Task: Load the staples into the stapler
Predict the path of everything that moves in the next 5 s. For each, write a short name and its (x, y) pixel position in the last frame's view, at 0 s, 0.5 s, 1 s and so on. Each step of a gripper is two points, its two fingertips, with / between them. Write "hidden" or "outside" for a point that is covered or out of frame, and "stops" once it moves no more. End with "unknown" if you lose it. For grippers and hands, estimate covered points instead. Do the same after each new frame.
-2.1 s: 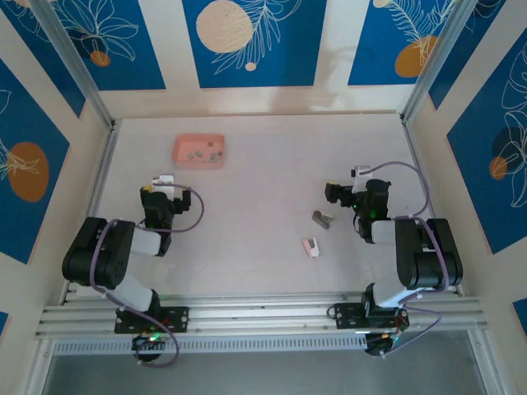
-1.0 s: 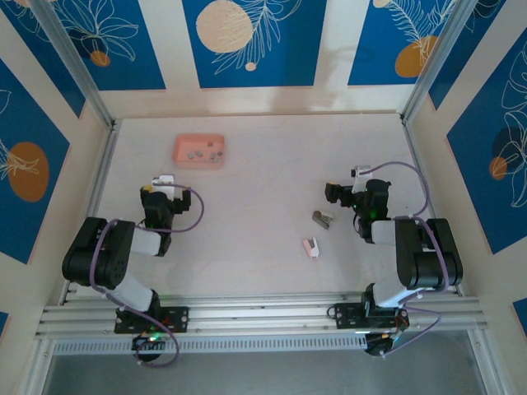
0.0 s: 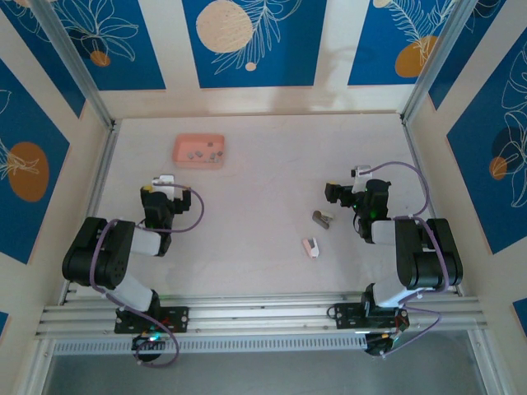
pink and white stapler: (310, 248) (310, 248) (310, 248) (310, 248) (310, 248) (310, 248) (294, 216) (278, 203) (268, 205) (265, 203) (262, 206)
robot's left gripper: (153, 187)/(182, 187) (158, 166)/(186, 169) (208, 177)/(228, 185) (218, 193)/(236, 200) (218, 194)/(236, 201) (218, 194)/(236, 201) (243, 199)/(256, 208) (260, 205)/(271, 216) (264, 201)/(273, 211) (266, 202)/(270, 206) (262, 209)/(265, 214)
robot's right gripper: (331, 183)/(357, 181) (332, 171)/(358, 171) (311, 198)/(337, 204) (303, 237)/(326, 241) (304, 243)/(319, 243) (306, 242)/(315, 242) (292, 203)/(298, 205) (276, 192)/(281, 193) (267, 195)/(272, 196) (264, 193)/(270, 194) (275, 187)/(288, 181)

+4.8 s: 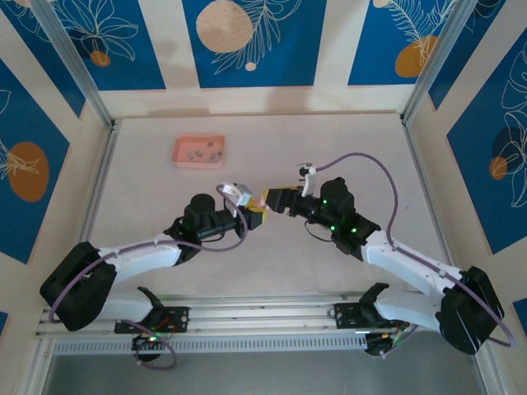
pink and white stapler: (263, 202) (263, 212) (267, 223) (269, 225) (269, 225) (271, 224) (276, 225) (272, 230) (268, 229) (265, 227) (264, 226)
robot's left gripper: (263, 205)/(267, 210) (266, 214)/(269, 221) (268, 224)/(269, 232) (270, 225)/(271, 233) (271, 226)/(271, 234) (271, 222)/(272, 235) (263, 217)/(267, 236) (264, 219)/(266, 237) (266, 223)/(267, 235) (266, 226)/(267, 231) (263, 222)/(265, 227)
robot's right gripper: (265, 190)/(277, 189) (283, 210)/(291, 195) (277, 231)/(276, 214) (276, 233)/(274, 218) (275, 233)/(273, 220) (276, 228)/(275, 220) (280, 227)/(280, 219) (276, 233)/(275, 226) (272, 233)/(272, 226) (273, 234)/(274, 221) (273, 227)/(282, 217)

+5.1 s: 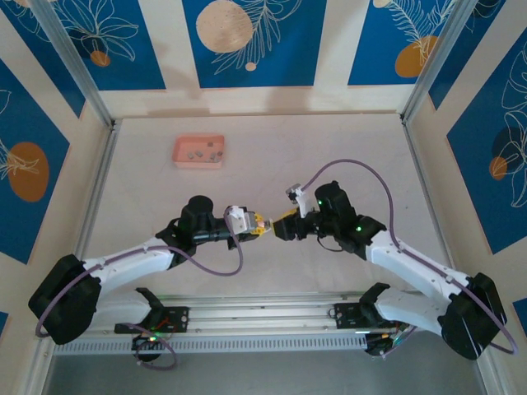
pink and white stapler: (263, 225) (266, 225) (267, 224) (264, 221) (265, 221) (266, 225) (269, 225) (274, 223) (273, 222) (265, 219) (261, 217)
robot's left gripper: (263, 222)/(264, 228) (263, 223)/(264, 228) (264, 220)/(265, 226) (265, 216)/(267, 221) (265, 215)/(266, 221) (267, 220)/(268, 225) (269, 224)/(270, 229) (268, 211)/(272, 229) (224, 186)/(244, 200) (213, 189)/(235, 200) (209, 190)/(232, 201)
robot's right gripper: (272, 225)/(281, 218) (273, 220)/(282, 218) (280, 223)/(288, 223) (278, 227)/(286, 228) (286, 224)/(294, 217) (276, 240)/(279, 223) (266, 239)/(266, 223) (266, 232)/(266, 226) (267, 219)/(271, 217) (263, 213)/(269, 213) (258, 212)/(265, 212)

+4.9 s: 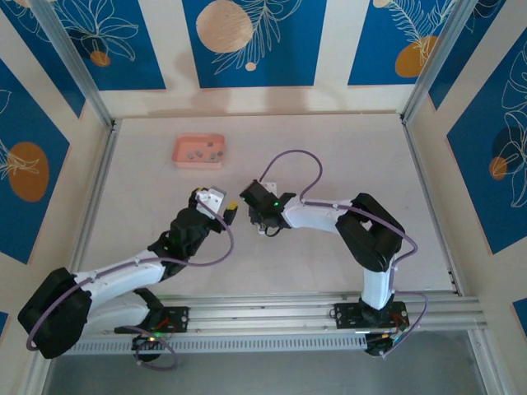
grey and beige stapler: hidden hidden hidden hidden (322, 219) (320, 215) hidden hidden (318, 209) (318, 208) (298, 200)
robot's left gripper: (210, 190)/(232, 201) (209, 190)/(232, 201) (212, 192)/(234, 203) (215, 193)/(237, 205) (215, 193)/(236, 205) (215, 193)/(236, 205) (216, 193)/(237, 205) (216, 193)/(237, 205) (214, 192)/(236, 204) (214, 192)/(235, 204) (229, 196)/(247, 208)
robot's right gripper: (259, 212)/(264, 212) (254, 211)/(268, 211) (297, 212)/(315, 219) (314, 220)/(330, 231) (315, 214)/(330, 224) (313, 195)/(328, 204) (312, 205)/(328, 214) (311, 210)/(327, 219) (311, 200)/(326, 205) (315, 202)/(324, 204) (292, 191)/(299, 194)

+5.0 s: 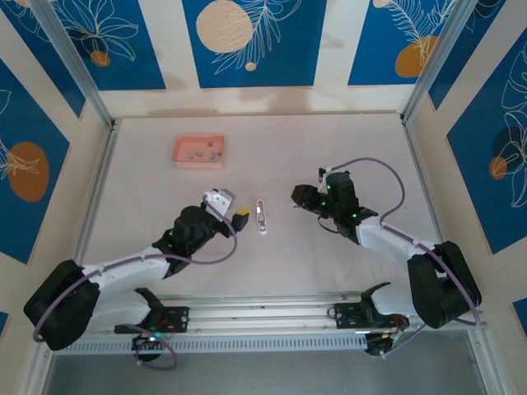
grey and beige stapler: (298, 200) (269, 195) (263, 197) (262, 197) (262, 198) (262, 198) (265, 203) (269, 211) (272, 219) (275, 227) (277, 228)
robot's left gripper: (229, 196)/(247, 208) (247, 199)/(262, 213) (253, 197)/(267, 210) (256, 195)/(270, 209) (256, 194)/(269, 206) (261, 196)/(266, 202) (261, 199)/(266, 204) (265, 212)/(268, 219) (271, 226)/(272, 234) stops
robot's right gripper: (293, 191)/(300, 194) (266, 190)/(271, 192) (261, 192)/(266, 193) (260, 192)/(265, 193) (258, 193)/(263, 195) (260, 192)/(265, 193) (267, 191)/(277, 191) (283, 213)/(290, 197) (284, 235)/(283, 216) (282, 236)/(280, 221) (283, 236)/(280, 223)

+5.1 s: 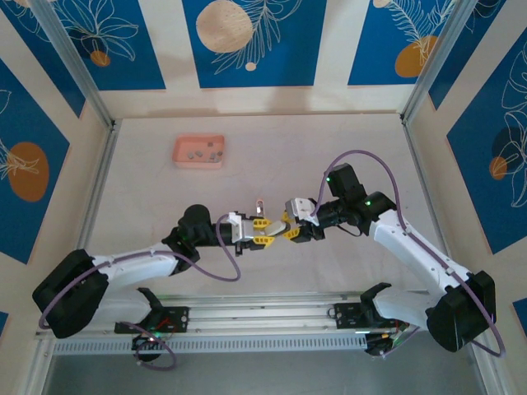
grey and beige stapler: (277, 228) (277, 227) (278, 227) (274, 231) (268, 231) (267, 229) (267, 227) (267, 224) (265, 221) (262, 217) (258, 213)
robot's left gripper: (273, 228)/(274, 236) (273, 227)/(274, 236) (267, 214)/(271, 237) (266, 218)/(269, 238) (269, 225)/(270, 238) (269, 228)/(270, 235) (266, 222)/(267, 228) (265, 221)/(267, 227) (266, 218)/(268, 224) (268, 215)/(270, 220) (264, 209)/(266, 214)
robot's right gripper: (283, 235)/(281, 224) (283, 233)/(281, 225) (286, 229)/(285, 222) (279, 236)/(279, 230) (275, 237)/(274, 231) (273, 236)/(273, 229) (277, 230)/(282, 216) (274, 226)/(282, 223) (274, 224)/(281, 223) (267, 226)/(274, 225) (267, 229)/(275, 226)

